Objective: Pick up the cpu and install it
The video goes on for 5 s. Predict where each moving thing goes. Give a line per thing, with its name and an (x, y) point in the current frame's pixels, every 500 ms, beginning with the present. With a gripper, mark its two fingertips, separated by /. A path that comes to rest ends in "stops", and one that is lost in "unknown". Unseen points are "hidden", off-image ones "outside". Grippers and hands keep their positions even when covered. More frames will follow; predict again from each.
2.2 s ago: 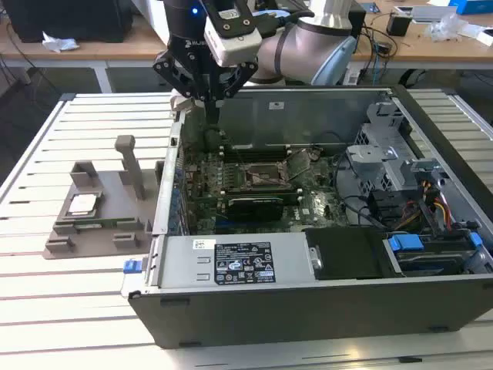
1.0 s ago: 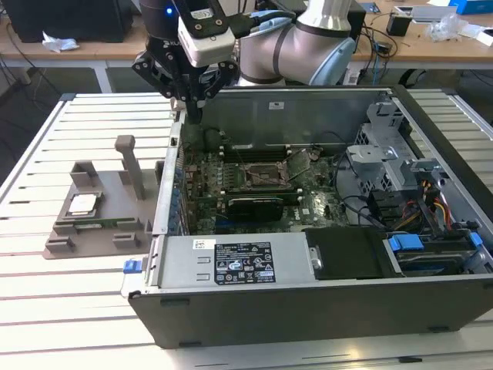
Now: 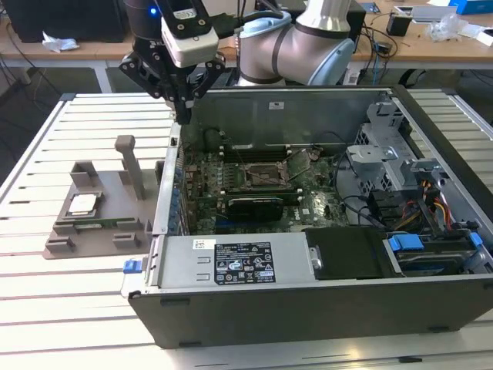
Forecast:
gripper: (185, 120)/(184, 120) (180, 121)/(180, 121) (176, 121)/(176, 121) (171, 121)/(171, 121) (167, 121)/(167, 121) (161, 121)/(160, 121) (155, 121)/(155, 121) (146, 121)/(145, 121) (139, 121)/(138, 121) (133, 121)/(132, 121) (127, 122)/(127, 122)

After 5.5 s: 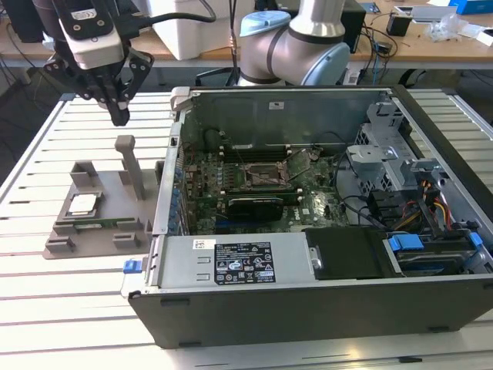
gripper: (123, 122)/(122, 122) (117, 122)/(117, 122) (108, 122)/(108, 122) (97, 122)/(96, 122) (81, 123)/(80, 123) (67, 123)/(66, 123) (49, 124)/(49, 124) (39, 125)/(39, 125) (36, 125)/(35, 125) stops

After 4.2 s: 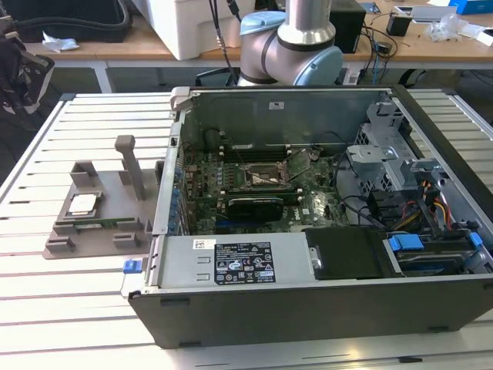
gripper: (35, 125)/(35, 125) (35, 125)/(35, 125) (35, 125)/(35, 125) (45, 125)/(25, 125) (52, 124)/(16, 123) (52, 123)/(14, 125) (52, 124)/(14, 125) (53, 127)/(16, 128) (56, 132)/(19, 133) (58, 135)/(21, 137) (60, 139)/(24, 141)

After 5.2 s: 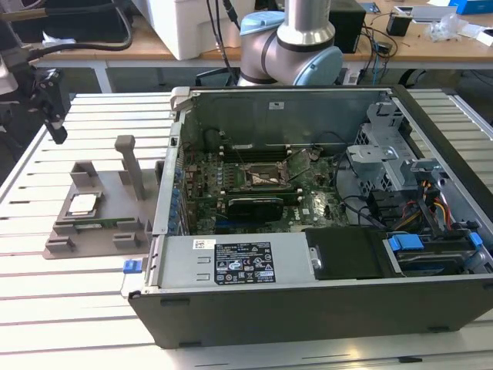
gripper: (61, 141)/(25, 142) (62, 144)/(27, 145) (64, 146)/(29, 148) (65, 149)/(30, 151) (66, 151)/(31, 153) (67, 153)/(33, 155) (68, 155)/(34, 156) (69, 157)/(35, 158) (70, 158)/(36, 160) (70, 160)/(37, 161) (71, 161)/(38, 163)

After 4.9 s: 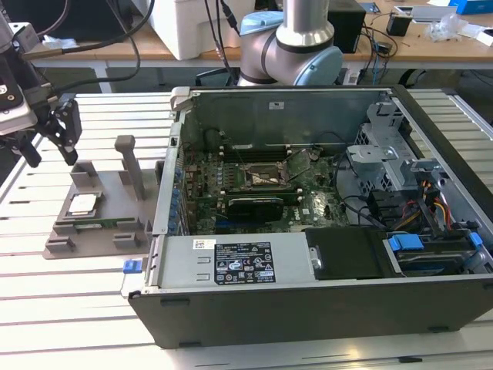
gripper: (71, 161)/(38, 163) (72, 163)/(39, 164) (73, 164)/(40, 166) (73, 165)/(40, 167) (74, 166)/(41, 168) (74, 167)/(42, 169) (75, 169)/(42, 170) (76, 170)/(43, 171) (78, 170)/(45, 172) (79, 172)/(46, 174) (80, 174)/(47, 176)

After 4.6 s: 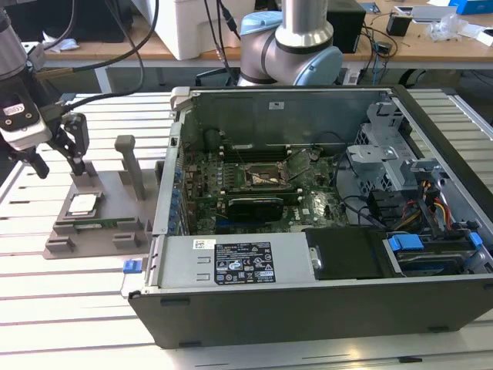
gripper: (79, 172)/(46, 174) (80, 174)/(48, 176) (80, 176)/(48, 178) (81, 177)/(49, 179) (82, 178)/(50, 181) (83, 180)/(51, 182) (83, 181)/(52, 183) (84, 182)/(53, 184) (85, 184)/(53, 186) stops

